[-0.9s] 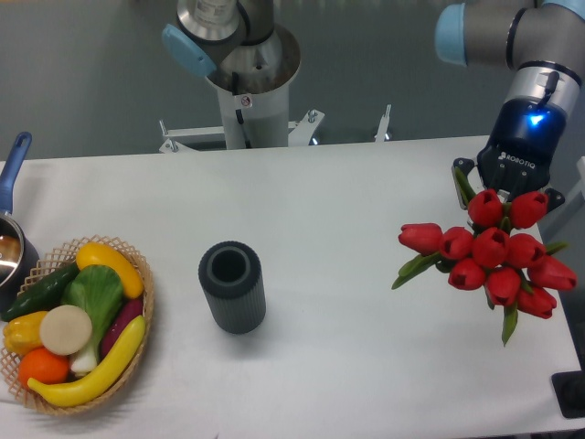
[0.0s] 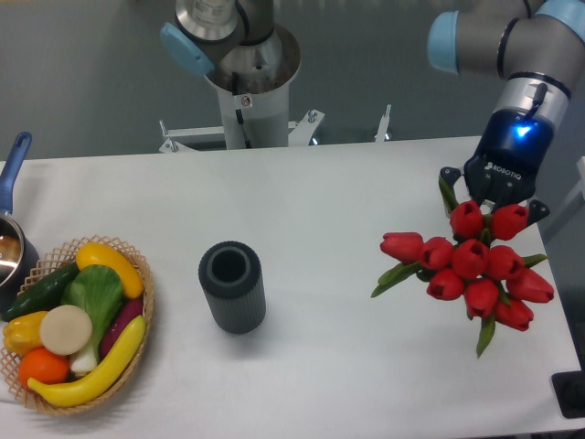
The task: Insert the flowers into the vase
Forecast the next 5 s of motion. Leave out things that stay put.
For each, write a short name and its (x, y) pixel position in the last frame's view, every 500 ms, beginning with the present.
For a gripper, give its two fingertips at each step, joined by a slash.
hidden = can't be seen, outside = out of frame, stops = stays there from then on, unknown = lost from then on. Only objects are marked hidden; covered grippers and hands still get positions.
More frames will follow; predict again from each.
red tulip bouquet: (472, 267) (411, 256) (321, 195) (242, 159) (219, 160) (214, 183) (212, 205) (211, 231) (211, 242) (209, 249) (203, 258)
gripper: (470, 260)/(459, 255) (427, 268)/(417, 262) (326, 219)/(317, 212) (245, 185)/(238, 178) (231, 193)/(224, 186) (228, 213)/(221, 205) (225, 227)/(218, 218) (228, 249)/(221, 240) (229, 259)/(221, 249) (226, 260)/(217, 250) (225, 268)/(213, 253)

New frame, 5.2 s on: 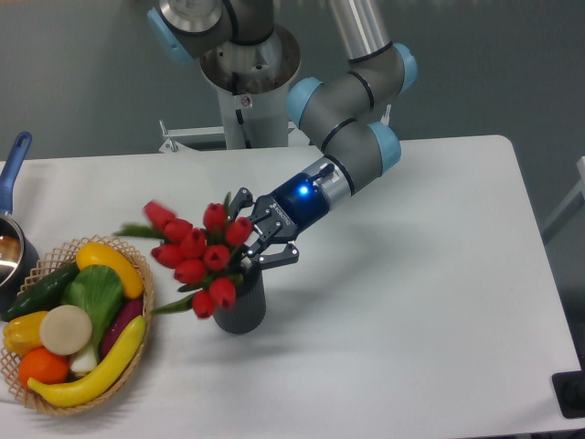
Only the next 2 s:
gripper: (228, 272)/(212, 250) (252, 278)/(216, 234) (328, 259)/(283, 225) (494, 209)/(429, 195) (569, 160)/(498, 157)

